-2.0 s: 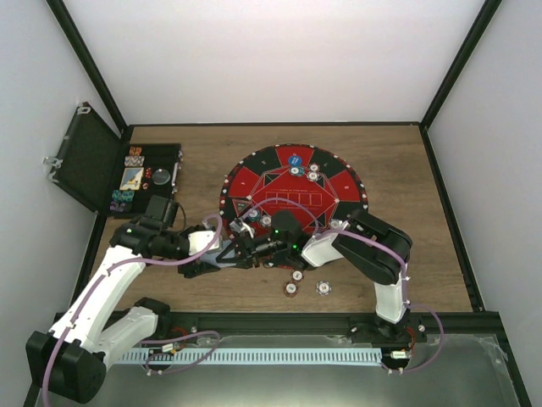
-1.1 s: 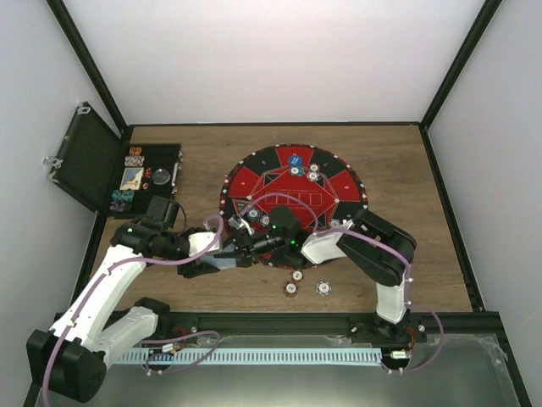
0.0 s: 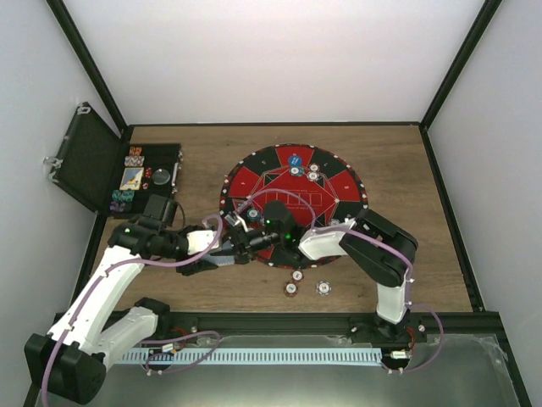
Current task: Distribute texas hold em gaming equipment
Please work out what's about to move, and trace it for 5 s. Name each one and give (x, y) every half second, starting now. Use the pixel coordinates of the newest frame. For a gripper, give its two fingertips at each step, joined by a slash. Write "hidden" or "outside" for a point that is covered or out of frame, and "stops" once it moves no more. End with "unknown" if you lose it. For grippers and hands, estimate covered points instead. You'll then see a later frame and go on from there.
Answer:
deck of blue-backed cards: (218, 254) (206, 248) (207, 248) stops
blue-backed playing card: hidden (214, 262) (223, 277) stops
blue-backed playing card: hidden hidden hidden (208, 279) (208, 293) stops
blue-backed playing card: hidden hidden hidden hidden (211, 249) (212, 249) (214, 248) (217, 247) (218, 247) (218, 247) (224, 236)
robot's right gripper: (210, 254)/(215, 260) (209, 259)/(219, 268) (209, 258)/(220, 266) (223, 265)/(235, 272) (210, 251)/(223, 258) (205, 250)/(219, 257) (215, 249)/(226, 255) (219, 247)/(228, 252) (227, 243)/(230, 245) (226, 246)/(229, 247) (226, 247)/(226, 248)

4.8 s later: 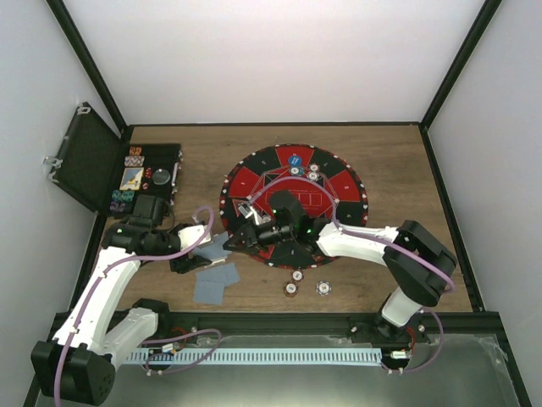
blue-backed playing card: (216, 246) (241, 215) (242, 193) (236, 191) stops
blue-backed playing card: hidden (211, 248) (210, 249) (210, 249) (211, 247) (212, 245) (212, 244) (214, 244) (215, 243) (217, 243) (220, 242)
robot's right gripper: (224, 248)/(224, 248) (247, 222)/(247, 222) (247, 187)/(247, 187) (242, 193)/(243, 194) (245, 187)/(260, 192) (231, 214)/(248, 219) (215, 236)/(232, 240) (204, 243)/(220, 248) (206, 242)/(220, 248) (220, 239)/(230, 244) (210, 239)/(220, 245)

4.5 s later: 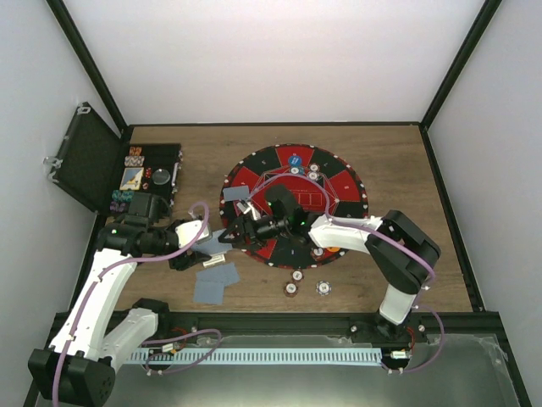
blue-backed playing card: (217, 242) (221, 242) (224, 241) (229, 239) (248, 220) (284, 174) (292, 160) stops
robot's right gripper: (220, 239)/(230, 244) (210, 240)/(220, 245) (221, 240)/(227, 244) (227, 236)/(229, 237) (250, 216)/(250, 217) (295, 163)/(296, 164) (296, 151)/(301, 156) (300, 147)/(319, 158) (235, 230)/(253, 237) (214, 245)/(228, 252) (206, 242)/(217, 250)

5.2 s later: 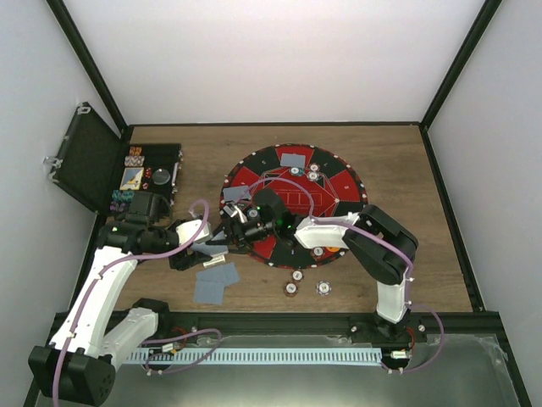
blue-backed playing card: (212, 244) (215, 243) (215, 242) (224, 240) (241, 234) (286, 222) (319, 231) (325, 238) (327, 240) (327, 240) hidden
robot's right gripper: (206, 243)/(217, 250) (219, 239)/(226, 244) (217, 242)/(224, 246) (227, 238)/(229, 240) (239, 234)/(239, 234) (299, 217)/(299, 218) (324, 230)/(324, 230) (332, 236)/(339, 241) (329, 215)/(348, 231) (237, 238)/(253, 244) (213, 249)/(228, 255)

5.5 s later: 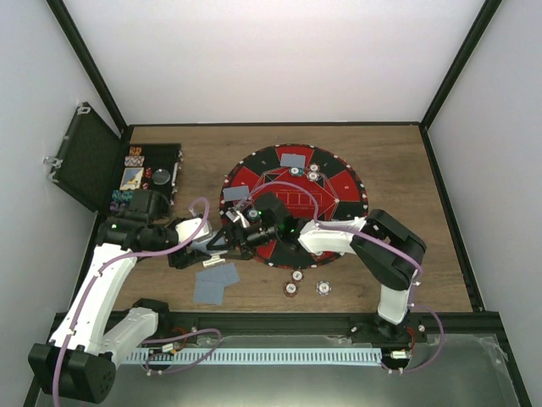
blue-backed playing card: (211, 243) (215, 243) (225, 239) (233, 232) (255, 208) (246, 192) stops
robot's right gripper: (207, 248)/(220, 256) (213, 243)/(224, 249) (223, 240)/(229, 243) (230, 237)/(230, 237) (254, 210)/(255, 210) (246, 190)/(246, 190) (245, 190)/(253, 195) (252, 184)/(270, 188) (234, 220)/(254, 224) (208, 241)/(226, 244) (200, 241)/(216, 246)

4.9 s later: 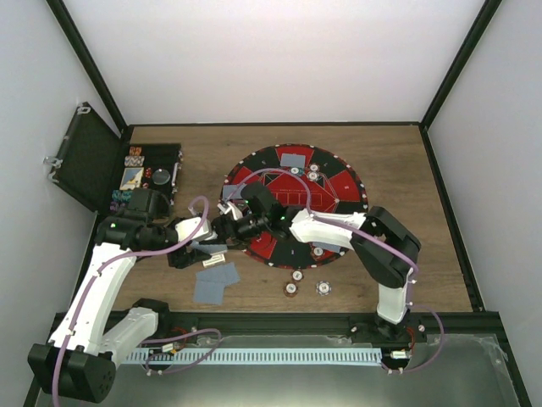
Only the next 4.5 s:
blue-backed playing card: (212, 243) (215, 242) (224, 238) (240, 223) (276, 180) (295, 160) stops
robot's right gripper: (200, 243)/(216, 247) (213, 240)/(225, 244) (223, 235)/(228, 237) (233, 227)/(233, 227) (277, 178)/(277, 178) (297, 159)/(298, 159) (299, 147)/(307, 154) (309, 142)/(325, 153) (252, 203)/(270, 211) (219, 241)/(234, 247)

